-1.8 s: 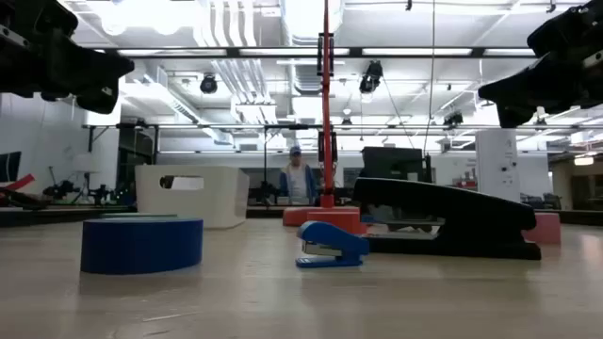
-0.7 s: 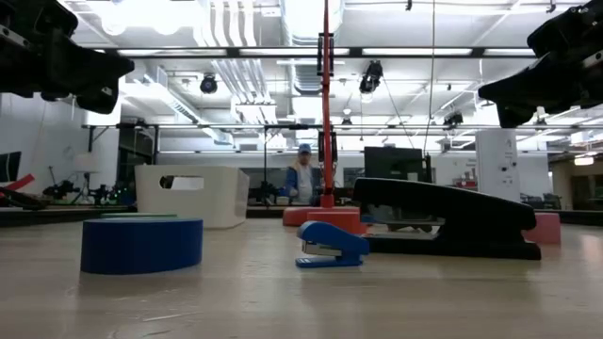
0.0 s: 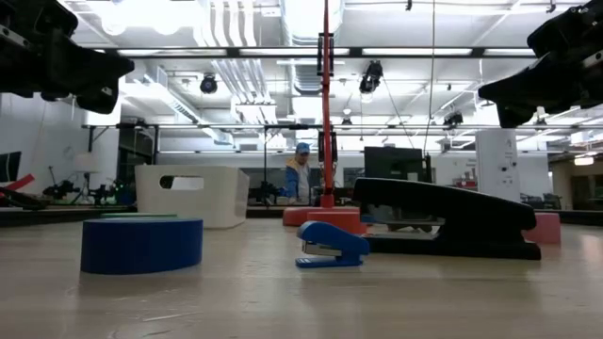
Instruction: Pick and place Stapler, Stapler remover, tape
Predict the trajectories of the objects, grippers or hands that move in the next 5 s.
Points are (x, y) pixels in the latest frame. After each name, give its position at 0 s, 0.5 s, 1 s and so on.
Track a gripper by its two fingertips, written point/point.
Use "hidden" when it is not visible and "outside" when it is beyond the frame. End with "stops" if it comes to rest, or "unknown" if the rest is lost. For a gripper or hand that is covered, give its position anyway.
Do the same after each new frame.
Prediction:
pink tape roll: (524, 228) (524, 228) (524, 228) (524, 228) (524, 228) (524, 228) (524, 228) (522, 228) (521, 221) (530, 185) hidden
robot's right gripper: (480, 95)/(480, 95) (479, 87)/(479, 87) (498, 73)/(498, 73) (488, 128)/(488, 128) (491, 139)/(489, 142) (535, 156)/(509, 170) (532, 208)/(507, 207) (548, 238)/(522, 231) (531, 228)/(525, 227) (551, 173)/(545, 175) outside

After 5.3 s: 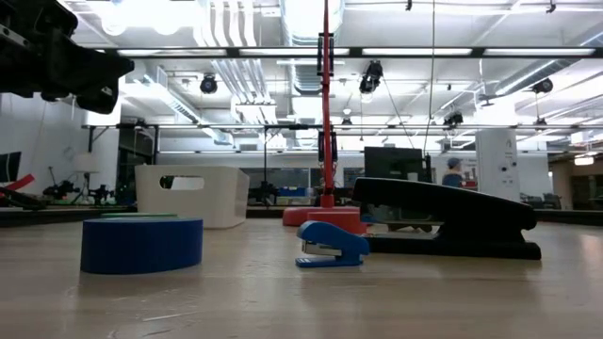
robot's right gripper: outside outside outside outside outside outside outside (489, 10)/(478, 30) (369, 105)/(365, 113) (327, 169)/(327, 167) (328, 191)/(331, 188)

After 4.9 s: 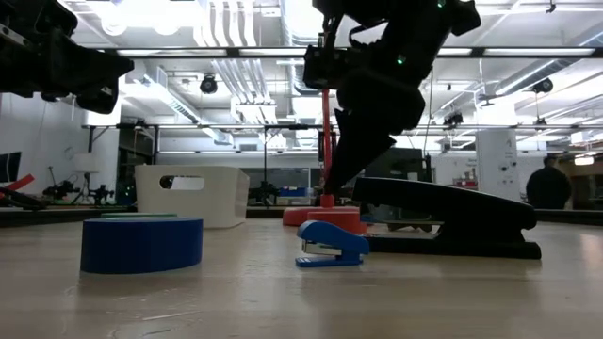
red tape roll: (337, 223) (337, 223) (337, 223) (343, 223) (374, 187) (420, 135) hidden hidden hidden hidden hidden
robot's right gripper: (329, 190)/(332, 186) (334, 202)/(336, 198) (334, 236)/(335, 227) (333, 234)/(334, 231) (352, 197)/(351, 196) (494, 65)/(489, 71) outside outside outside outside outside

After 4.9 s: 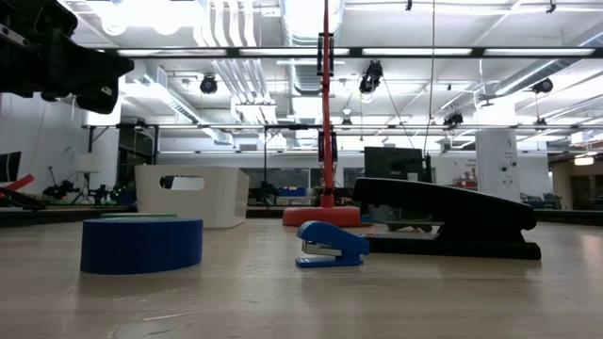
robot's right gripper: outside outside outside (505, 96)/(505, 100) (487, 132)/(490, 132) (451, 142)/(453, 142) (463, 160)/(464, 160) (479, 188)/(489, 186) (483, 194)/(495, 191) (482, 192)/(489, 189) (468, 170)/(468, 170)

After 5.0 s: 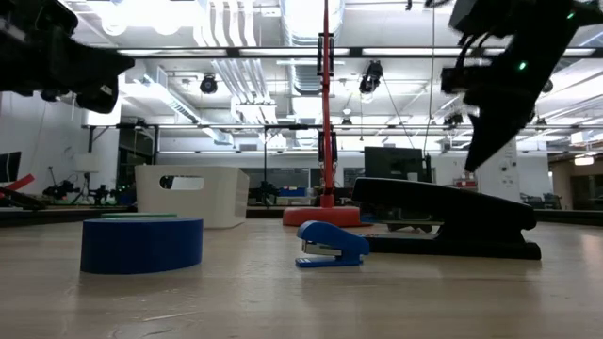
blue tape roll: (142, 245) (142, 245) (142, 245) (142, 245) (142, 245) (144, 244) (217, 160) hidden hidden hidden hidden
robot's left gripper: (130, 70)/(129, 70) outside (155, 69)/(138, 38) (180, 133)/(159, 112) (181, 206)/(162, 210) (188, 227)/(178, 231) (236, 156)/(235, 157) outside outside outside outside
robot's right gripper: (468, 170)/(468, 170) (460, 126)/(460, 126) (454, 127)/(454, 127) (460, 142)/(460, 142) (460, 142)/(460, 142) (457, 140)/(457, 140) (441, 125)/(441, 125) (434, 97)/(434, 97) outside outside outside

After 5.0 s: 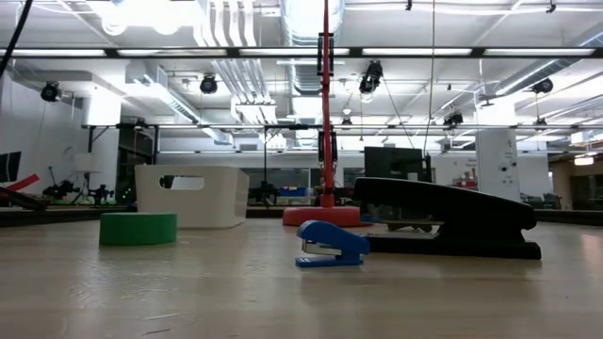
robot's left gripper: outside outside outside outside outside outside outside outside outside outside (212, 136)/(221, 131)

